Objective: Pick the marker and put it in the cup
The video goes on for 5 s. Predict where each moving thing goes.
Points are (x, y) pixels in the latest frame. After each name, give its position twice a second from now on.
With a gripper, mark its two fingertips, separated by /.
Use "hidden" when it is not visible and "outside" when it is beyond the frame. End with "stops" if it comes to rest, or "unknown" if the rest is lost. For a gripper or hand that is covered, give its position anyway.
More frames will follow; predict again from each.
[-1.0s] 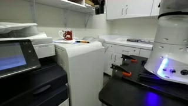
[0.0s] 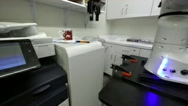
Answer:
orange marker with black cap: (83, 42) (83, 42) (83, 42) (83, 41) (79, 37) (74, 25) (68, 21) hidden hidden hidden hidden
gripper: (96, 21)/(92, 21) (88, 32)/(83, 33) (86, 39)/(82, 40) (85, 42)/(84, 42) (82, 38)/(81, 38) (77, 26)/(75, 25) (70, 21)/(68, 20) (61, 20)/(60, 19) (62, 22)/(59, 19) (66, 24)/(55, 16) (72, 28)/(60, 26)

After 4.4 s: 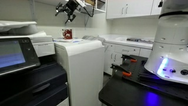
gripper: (65, 23)/(56, 16) (70, 27)/(59, 24) (71, 32)/(60, 31) (70, 33)/(59, 32) (69, 33)/(58, 32) (62, 36)/(51, 35) (60, 39)/(51, 39) (57, 40)/(55, 40) (53, 36)/(51, 35) (56, 25)/(55, 25) (64, 22)/(63, 22)

